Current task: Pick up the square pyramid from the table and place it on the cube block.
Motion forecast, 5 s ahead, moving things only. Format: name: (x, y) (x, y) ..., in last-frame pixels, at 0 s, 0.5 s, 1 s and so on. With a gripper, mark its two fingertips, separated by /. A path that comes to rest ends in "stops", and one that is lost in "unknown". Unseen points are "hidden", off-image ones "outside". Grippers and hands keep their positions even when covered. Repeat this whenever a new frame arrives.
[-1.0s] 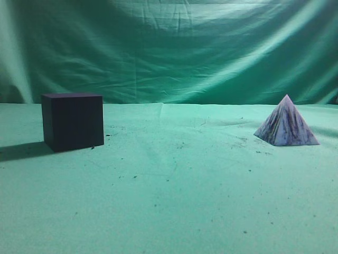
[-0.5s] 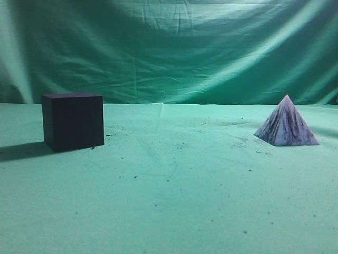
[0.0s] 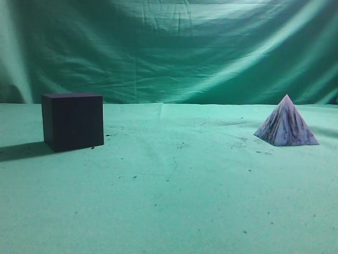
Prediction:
marbled purple-white square pyramid: (287, 125) (287, 125) (287, 125) (287, 125) (287, 125) (287, 125) (286, 125) (282, 114) (277, 102) (193, 84) (71, 62)
black two-finger gripper: outside outside outside outside outside (287, 68)/(308, 69) (249, 103)/(311, 104) (256, 108)/(304, 103) (262, 112)/(296, 101) (179, 97)/(213, 86) (54, 73)/(93, 66)

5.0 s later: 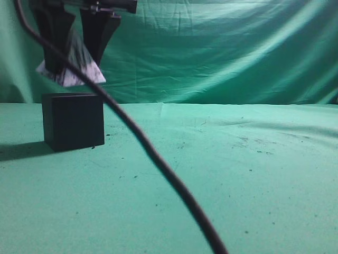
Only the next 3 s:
marbled purple-white square pyramid: (71, 62) (64, 77) stops
black two-finger gripper: (54, 73)/(93, 66) (34, 77)/(91, 76) outside outside outside outside outside

